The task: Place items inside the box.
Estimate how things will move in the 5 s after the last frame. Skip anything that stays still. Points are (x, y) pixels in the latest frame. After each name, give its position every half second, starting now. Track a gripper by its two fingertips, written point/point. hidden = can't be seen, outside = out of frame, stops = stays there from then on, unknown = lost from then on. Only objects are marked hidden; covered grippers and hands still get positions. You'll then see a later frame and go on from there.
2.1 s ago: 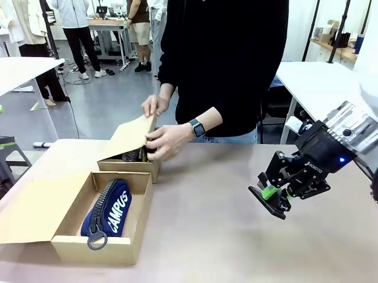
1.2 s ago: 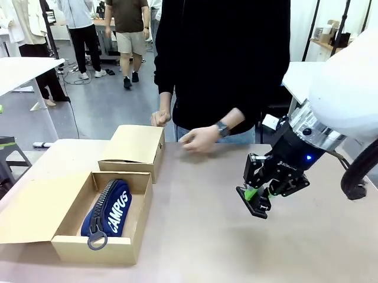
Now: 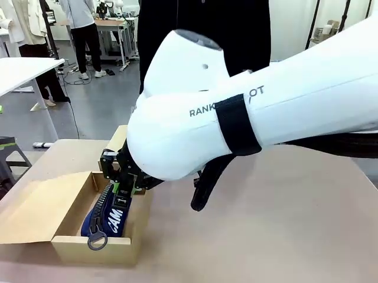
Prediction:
black stapler: (123, 193) (123, 203) (119, 207) (125, 219) (128, 223) stops
robot's right gripper: (128, 192)/(115, 188) (130, 199)/(117, 196) (121, 206)/(109, 203) (125, 203)/(102, 197) (136, 200)/(102, 190) (174, 180)/(144, 159) (258, 177)/(246, 144) (304, 174)/(295, 143) (316, 197)/(303, 171) (317, 195)/(303, 168) (317, 195)/(303, 168)

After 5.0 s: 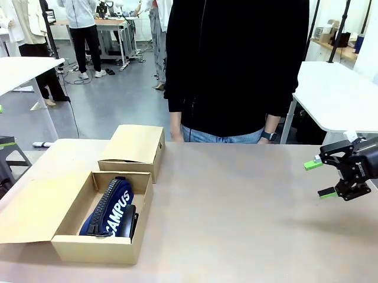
robot's left gripper: outside/(12, 140) (7, 105)/(29, 129) (7, 186)/(39, 173) (15, 172)/(22, 143) (16, 183)/(27, 154) (14, 196)/(27, 171) (10, 209)/(20, 187) (2, 219)/(11, 197) (5, 218)/(14, 196) (18, 213)/(29, 191) (19, 198)/(33, 176)

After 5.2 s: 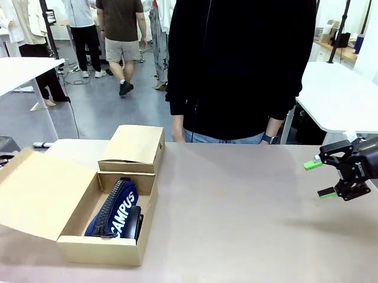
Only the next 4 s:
cardboard box with hinged lid: (82, 208) (84, 199) (107, 207) (108, 214) stops
robot's left gripper: (17, 190)/(32, 168) (34, 178)/(53, 151) (96, 193)/(111, 164) (110, 201)/(122, 174) (112, 211)/(123, 185) (101, 200)/(113, 174) (28, 196)/(56, 183) (41, 187)/(54, 189) (44, 189)/(55, 192)

